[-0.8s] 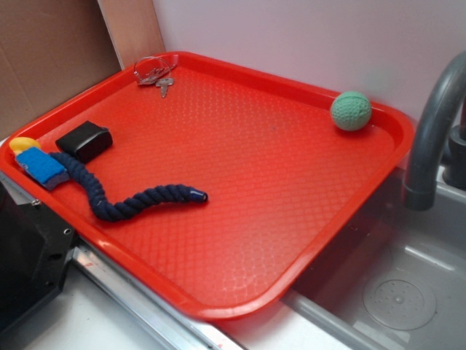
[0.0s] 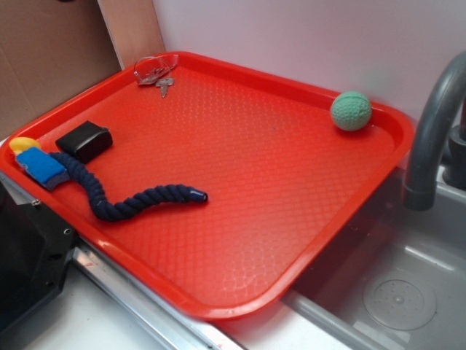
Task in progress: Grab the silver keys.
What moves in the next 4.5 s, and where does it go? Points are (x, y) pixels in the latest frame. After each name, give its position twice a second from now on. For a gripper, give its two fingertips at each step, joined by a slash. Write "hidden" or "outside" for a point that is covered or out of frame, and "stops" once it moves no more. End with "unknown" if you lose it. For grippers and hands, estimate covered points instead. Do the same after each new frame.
silver keys on wire ring: (155, 76) (155, 76) (155, 76) (155, 76) (155, 76) (155, 76) (156, 75) (151, 73) (127, 61) (104, 27)
robot's right gripper: outside (101, 12)/(124, 35) (96, 31)/(116, 54) (97, 29)/(117, 52) (131, 35)/(147, 61) (145, 63)/(154, 89) (149, 66)/(156, 82) (151, 70)/(154, 77) (138, 57)/(141, 63) outside

